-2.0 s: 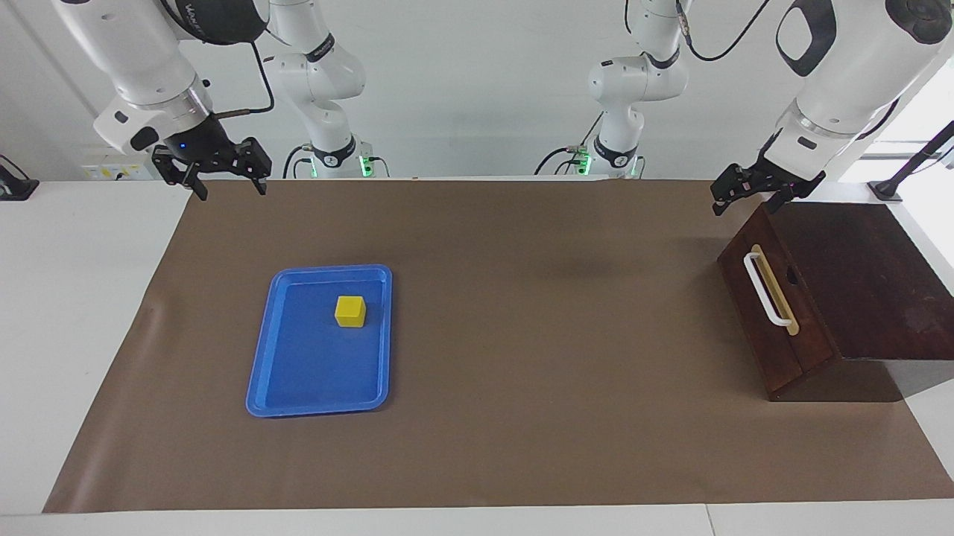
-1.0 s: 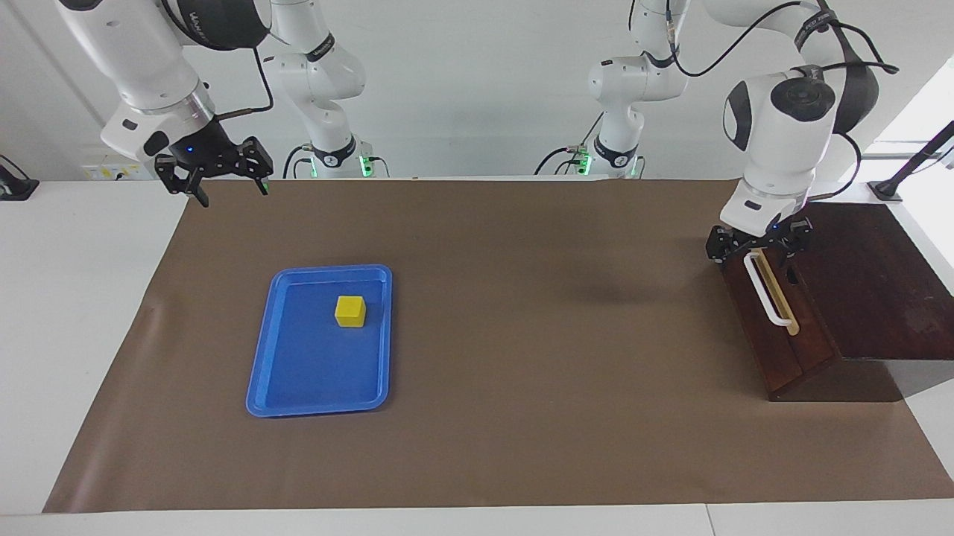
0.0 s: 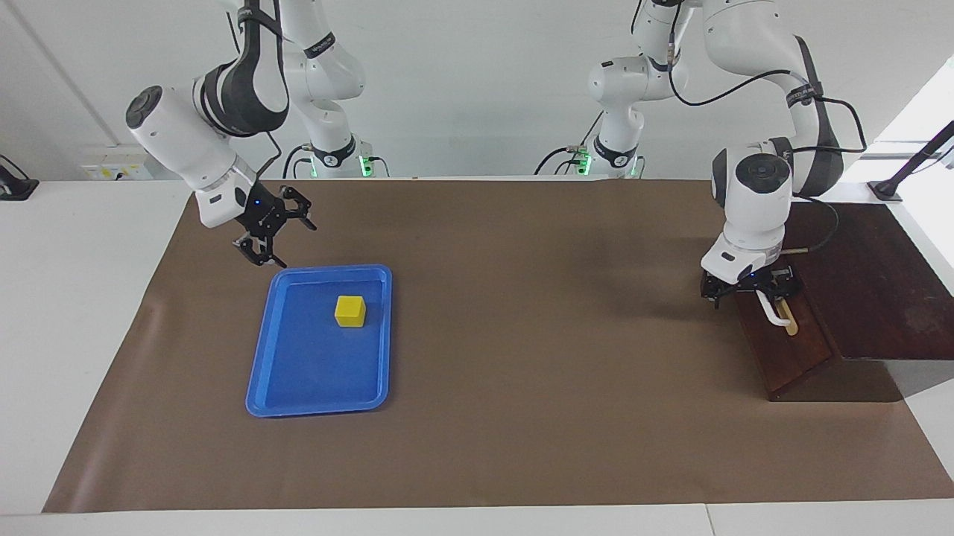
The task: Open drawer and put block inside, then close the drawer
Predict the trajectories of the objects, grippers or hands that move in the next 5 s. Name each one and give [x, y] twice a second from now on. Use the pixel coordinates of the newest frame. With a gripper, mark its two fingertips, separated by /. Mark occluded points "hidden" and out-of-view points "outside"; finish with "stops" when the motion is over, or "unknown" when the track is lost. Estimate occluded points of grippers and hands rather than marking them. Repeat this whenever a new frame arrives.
yellow block: [350, 311] [350, 311] [350, 311] [350, 311] [351, 311] [353, 311] [372, 306] [417, 288] [475, 265] [507, 255] [517, 253]
wooden drawer with white handle: [838, 295] [802, 295] [758, 295] [746, 295] stops
robot's left gripper: [721, 306]/[770, 304] [682, 314]/[729, 309] [636, 312]/[680, 307] [620, 311]/[665, 306] [637, 305]/[684, 295] [642, 292]/[685, 277] [655, 287]/[676, 257] [648, 289]/[641, 250] [603, 275]/[590, 236] [549, 265]/[534, 230] [543, 271]/[526, 237]
robot's right gripper: [284, 265]/[312, 231] [313, 301]/[327, 266] [335, 322]/[343, 288] [340, 324]/[347, 290] [345, 320]/[350, 297] [345, 322]/[350, 302] [360, 320]/[362, 300] [420, 300]/[418, 279] [480, 273]/[475, 251] [507, 268]/[501, 247] [518, 265]/[512, 244]

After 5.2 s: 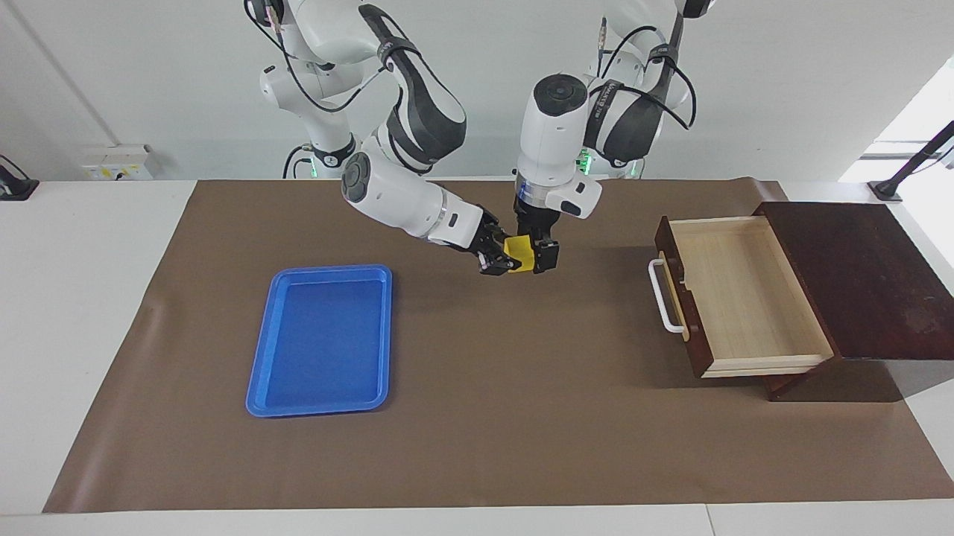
yellow block: [519, 253] [517, 254] [516, 255] [515, 254] [547, 250] [652, 245] [739, 258] [737, 278] [730, 280] stops
robot's left gripper: [540, 271]/[524, 237] [534, 273]/[522, 245] [531, 271]/[522, 250] [529, 270]/[521, 249] [539, 268]/[531, 247] [681, 260]/[668, 238] [776, 277]/[762, 254] [750, 293]/[739, 272] [755, 296]/[738, 263] [683, 296]/[667, 259] [669, 308]/[656, 271]
robot's right gripper: [517, 266]/[511, 244] [515, 267]/[510, 246] [514, 268]/[509, 247] [514, 268]/[509, 240] [476, 271]/[478, 229] [345, 286]/[367, 243] [249, 283]/[289, 246] [210, 238]/[261, 220] [187, 211]/[240, 208] stops

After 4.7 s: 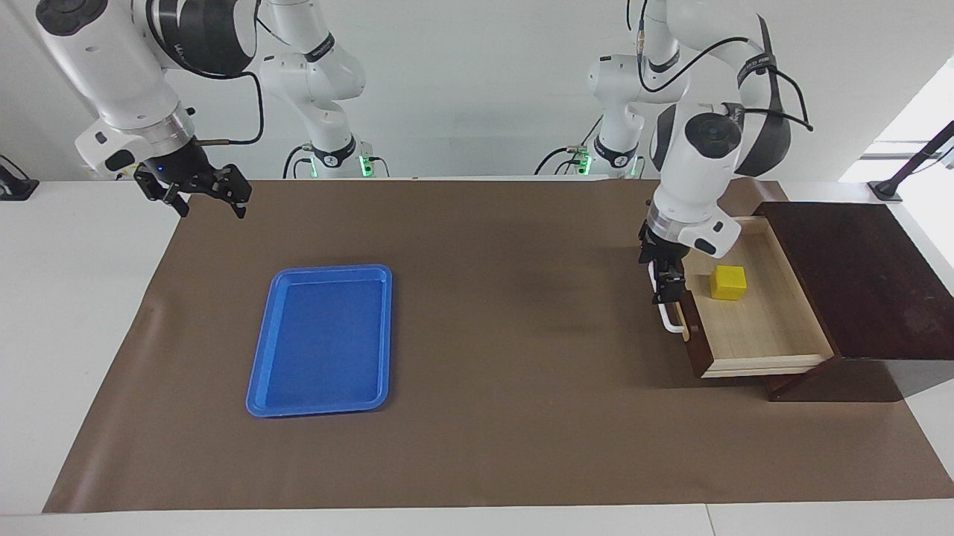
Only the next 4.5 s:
yellow block: [727, 281] [727, 281] [730, 281] [762, 281] hidden hidden hidden hidden hidden hidden
wooden drawer with white handle: [742, 296] [742, 296] [745, 296] [779, 295] [833, 295] stops
robot's left gripper: [656, 303]/[643, 266] [678, 308]/[665, 271] [684, 307]/[672, 270] [724, 305]/[708, 268] [792, 301]/[771, 266] [778, 297]/[761, 260] [730, 227]/[753, 198] [708, 206]/[752, 198] [712, 211]/[757, 206] [709, 210]/[755, 207]

